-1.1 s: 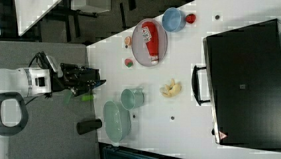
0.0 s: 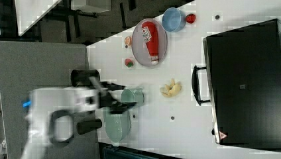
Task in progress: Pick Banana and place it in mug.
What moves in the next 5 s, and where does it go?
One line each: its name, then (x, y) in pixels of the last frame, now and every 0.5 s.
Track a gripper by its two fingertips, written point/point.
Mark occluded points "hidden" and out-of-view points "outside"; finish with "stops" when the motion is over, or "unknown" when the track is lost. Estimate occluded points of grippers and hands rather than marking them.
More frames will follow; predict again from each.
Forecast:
peeled yellow toy banana: (171, 89) (172, 90) (172, 91) (172, 92) (164, 93) (138, 90) (112, 90) (103, 98) (112, 99) (122, 100) (130, 101)
black robot gripper: (126, 87)/(137, 103) (142, 90)/(151, 102) (158, 93)/(165, 101) (171, 95)/(177, 101) (161, 96)/(166, 100) (134, 94)/(140, 98) (109, 95)/(115, 98) (106, 104)/(109, 105) (111, 103)/(116, 107) (117, 103)/(123, 108) (121, 102)/(129, 109)

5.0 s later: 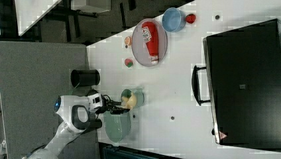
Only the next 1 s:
black robot gripper: (122, 103)/(130, 110) (104, 91)/(114, 100) (89, 86)/(101, 102)

